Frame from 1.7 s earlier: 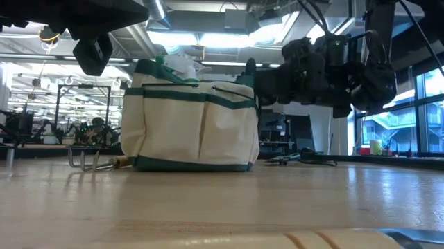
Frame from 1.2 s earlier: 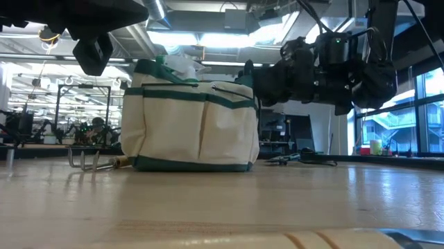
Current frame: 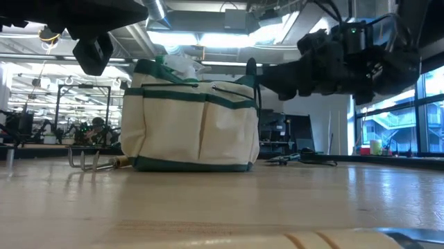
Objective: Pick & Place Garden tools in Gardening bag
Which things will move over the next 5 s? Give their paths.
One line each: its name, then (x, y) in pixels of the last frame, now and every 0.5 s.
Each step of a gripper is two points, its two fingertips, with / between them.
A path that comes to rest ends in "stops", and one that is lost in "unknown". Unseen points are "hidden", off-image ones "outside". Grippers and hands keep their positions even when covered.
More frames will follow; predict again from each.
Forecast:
green-handled pruning shears: (300, 160) (300, 160) (300, 160) (300, 160) (300, 160) (300, 160) (300, 160) (300, 160) (300, 160) (303, 160) (294, 116)
robot's left gripper: (145, 13)/(145, 12) (145, 13)/(145, 12) (142, 4)/(142, 4) outside outside outside outside outside outside outside outside
robot's right gripper: (263, 72)/(254, 80) (267, 89)/(264, 99) (285, 102)/(290, 120) (288, 110)/(304, 124) (277, 132)/(295, 146) (290, 150)/(310, 161) (281, 154)/(300, 165) (284, 156)/(300, 166) (287, 158)/(300, 166) (292, 161)/(295, 163) (282, 116)/(285, 118)

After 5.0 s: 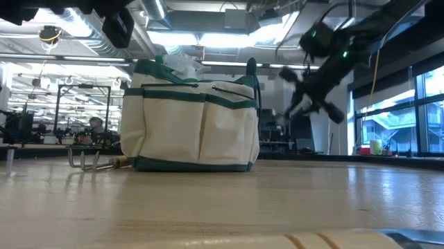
robot's right gripper: (282, 116)/(285, 118) (278, 26)/(279, 30) outside outside outside outside outside outside outside outside outside

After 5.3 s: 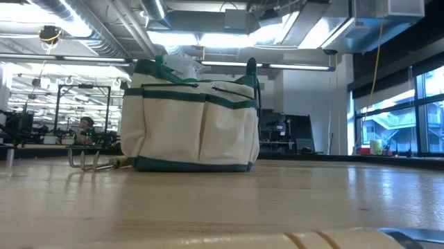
green-handled pruning shears: hidden hidden hidden hidden (129, 13) (110, 31) (92, 48) (109, 31) (131, 45) (138, 54) (139, 62)
robot's left gripper: outside outside outside outside outside outside (111, 30)/(111, 27) outside (144, 16)/(142, 13) (155, 42)/(154, 39) (152, 41)/(151, 38)

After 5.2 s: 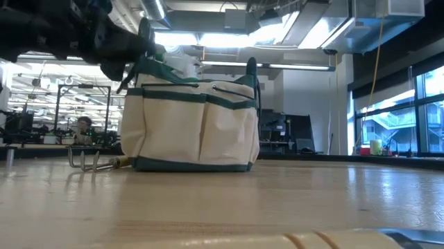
green-handled pruning shears: (140, 66) (143, 76) (145, 85) (145, 89) (142, 91) (140, 92) stops
robot's left gripper: (155, 50)/(154, 47) (165, 74)/(164, 71) (165, 72)/(164, 70) (161, 75)/(160, 73) (159, 81)/(158, 78) (158, 79)/(156, 75) (159, 81)/(154, 70) (147, 80)/(141, 67) (128, 66)/(120, 52) outside outside

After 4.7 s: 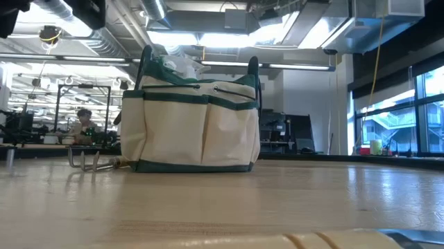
robot's left gripper: outside outside outside outside outside outside outside outside outside (149, 3)/outside (147, 63)/(152, 55)
robot's right gripper: outside outside outside outside outside outside/(288, 1) (283, 26)/(289, 48) (293, 59)/(302, 78) (303, 103)/(317, 123) (297, 104)/(311, 122) (288, 100)/(299, 124)

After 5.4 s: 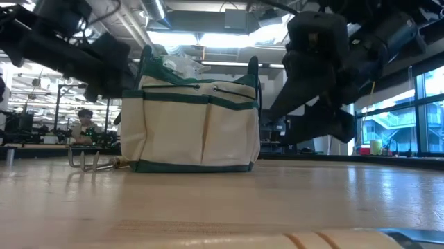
green-handled pruning shears: (139, 92) (139, 92) (139, 92) (139, 92) (139, 90) (142, 85) (148, 79) (155, 73) (162, 70) (169, 69) (170, 69)
dark green garden snips: (253, 95) (253, 95) (253, 95) (253, 95) (253, 96) (251, 97) (246, 98) (241, 98) (238, 99) (235, 99) (231, 99)
robot's left gripper: (142, 96)/(149, 91) (145, 114)/(148, 107) (148, 119)/(148, 119) (146, 118)/(146, 118) (147, 126)/(147, 126) (154, 123)/(154, 123) (156, 135)/(156, 135) (142, 141)/(142, 141) (139, 135)/(139, 135) (132, 136)/(132, 136) (130, 135)/(130, 135)
robot's right gripper: (268, 119)/(280, 144) (256, 94)/(269, 126) (266, 110)/(266, 112) (258, 123)/(258, 123) (248, 134)/(248, 134) (247, 138)/(247, 138) (249, 140)/(249, 140) (247, 140)/(247, 140) (253, 128)/(253, 128) (252, 127)/(252, 127) (243, 116)/(243, 116)

